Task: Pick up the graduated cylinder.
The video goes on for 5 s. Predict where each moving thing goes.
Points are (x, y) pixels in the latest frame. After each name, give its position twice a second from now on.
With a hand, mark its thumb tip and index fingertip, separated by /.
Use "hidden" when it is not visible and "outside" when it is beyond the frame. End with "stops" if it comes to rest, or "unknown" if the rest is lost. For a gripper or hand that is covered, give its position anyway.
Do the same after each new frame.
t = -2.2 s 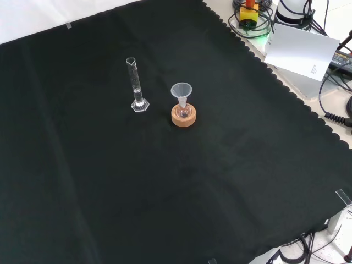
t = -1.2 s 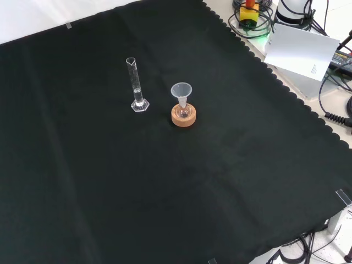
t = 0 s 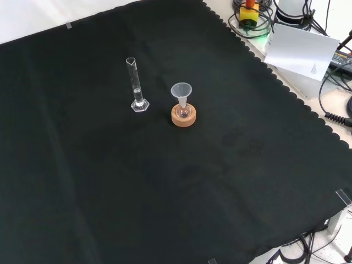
white robot hand: outside outside outside (142, 34)/(108, 27) (148, 48)/(113, 42) (153, 63)/(119, 57) (154, 71)/(119, 64) (149, 75)/(113, 65) (147, 78)/(112, 69) (147, 81)/(113, 73) (147, 84)/(114, 78)

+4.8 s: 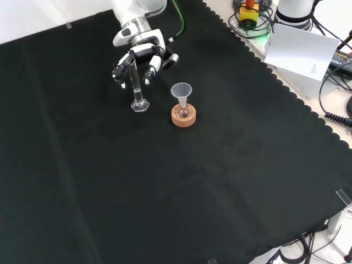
glass graduated cylinder: (136, 85) (136, 85) (136, 85) (136, 85) (136, 85) (136, 85) (135, 85) (134, 84) (133, 80) (136, 72) (147, 62)
white robot hand: (147, 82)/(114, 76) (146, 85)/(115, 80) (146, 84)/(118, 82) (147, 84)/(121, 83) (146, 85)/(123, 84) (144, 85)/(125, 85) (142, 85)/(125, 85) (141, 85)/(124, 85) (140, 82)/(123, 82) (144, 75)/(126, 73) (155, 66)/(136, 63)

